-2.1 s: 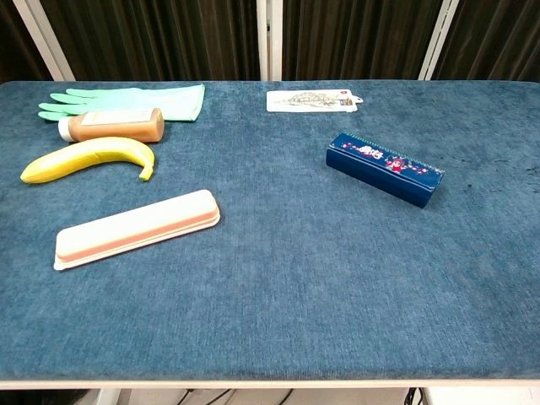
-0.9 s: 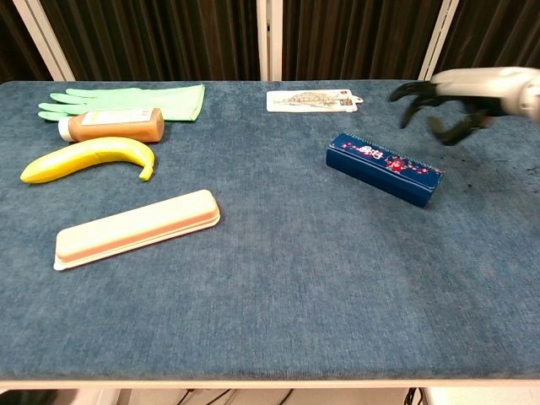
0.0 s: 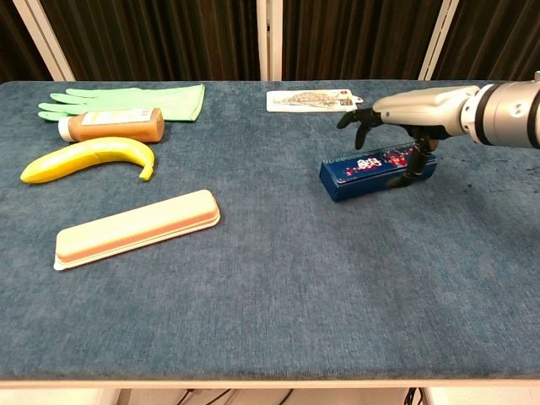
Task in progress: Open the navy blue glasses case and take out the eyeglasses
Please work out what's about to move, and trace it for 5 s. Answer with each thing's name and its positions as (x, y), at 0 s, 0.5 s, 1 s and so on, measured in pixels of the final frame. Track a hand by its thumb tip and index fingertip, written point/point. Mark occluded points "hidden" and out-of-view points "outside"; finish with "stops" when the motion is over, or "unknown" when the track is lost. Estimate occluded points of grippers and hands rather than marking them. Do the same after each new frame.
navy blue glasses case: (378, 171) (378, 171) (378, 171) (378, 171) (372, 166) (360, 154) (357, 153) (348, 156) (296, 165) (296, 165) (330, 158)
right robot hand: (389, 184)/(358, 148) (391, 179)/(367, 152) (391, 172)/(370, 152) (387, 169)/(369, 152) (377, 155)/(359, 134) (360, 126)/(343, 93) (411, 133)/(394, 123) (419, 157)/(400, 149) (352, 184)/(332, 203) (261, 164)/(251, 180) (275, 139)/(270, 139)

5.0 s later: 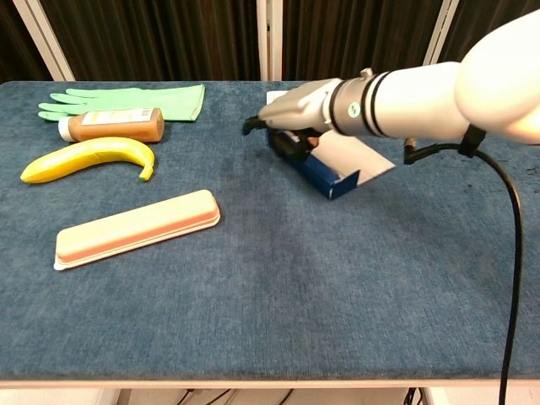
navy blue glasses case: (330, 158) (393, 159) (393, 159) (382, 166) (345, 172) (329, 174) (329, 174) (329, 174) (331, 172) (333, 154) (335, 145)
wire-frame eyeglasses: hidden (373, 154) (373, 154) (362, 155) (329, 156) (314, 156) (314, 156) (314, 156) (315, 154) (318, 133) (326, 130)
right robot hand: (275, 139)/(270, 139) (359, 129)/(346, 127) (371, 158)/(337, 119) (345, 163)/(312, 125) (294, 159)/(274, 127) (306, 152)/(291, 131) (321, 147)/(307, 132) (316, 145)/(305, 135) (315, 142)/(306, 135) (317, 120)/(311, 111) (322, 108)/(317, 95)

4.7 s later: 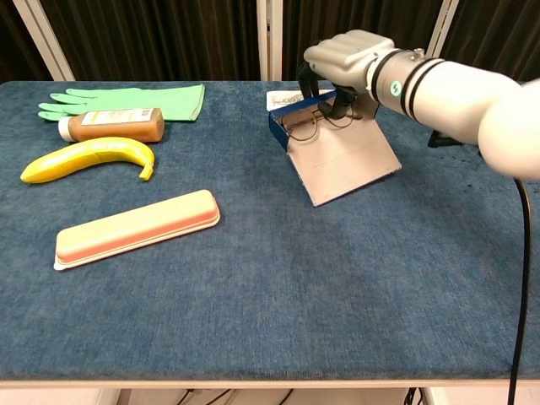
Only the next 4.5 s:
navy blue glasses case: (334, 143) (335, 147) (333, 156) (332, 160) stops
wire-frame eyeglasses: (320, 121) (331, 137) (345, 167) (351, 182) (351, 182) (350, 181) (343, 185) (317, 205) (292, 226) (271, 242)
right robot hand: (320, 106)/(314, 95) (324, 109)/(319, 94) (327, 130)/(315, 96) (349, 157)/(327, 122) (360, 173)/(341, 154) (356, 182)/(347, 176) (350, 176)/(345, 174) outside outside outside

